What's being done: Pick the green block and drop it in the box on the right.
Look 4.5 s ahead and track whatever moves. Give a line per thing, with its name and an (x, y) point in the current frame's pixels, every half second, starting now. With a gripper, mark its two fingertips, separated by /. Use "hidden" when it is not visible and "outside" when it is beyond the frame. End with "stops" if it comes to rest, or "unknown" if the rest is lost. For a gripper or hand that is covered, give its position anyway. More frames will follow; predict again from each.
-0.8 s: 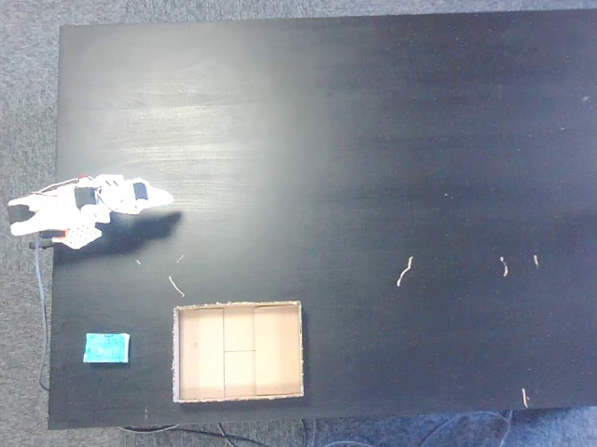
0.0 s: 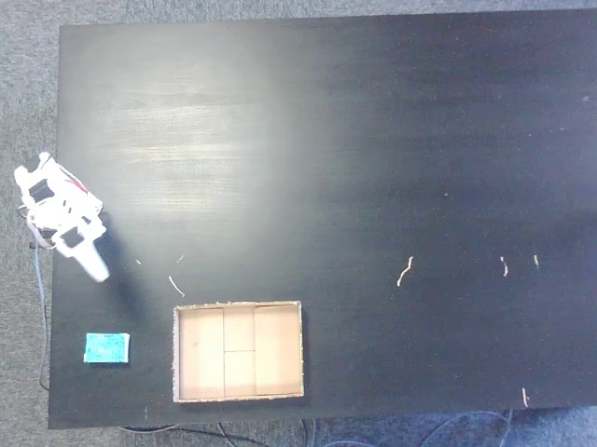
blue-green block: (106, 348) (106, 348) (106, 348) (106, 344) (115, 347) (180, 344) (225, 360) (233, 372) stops
gripper: (110, 280)/(109, 280) (108, 294)/(116, 324) (86, 329)/(88, 363) (100, 334)/(103, 366) (105, 339)/(107, 354) (196, 319)/(199, 325) (211, 357)/(223, 376) (173, 198)/(173, 198) (177, 213)/(179, 213) (176, 200)/(176, 200)

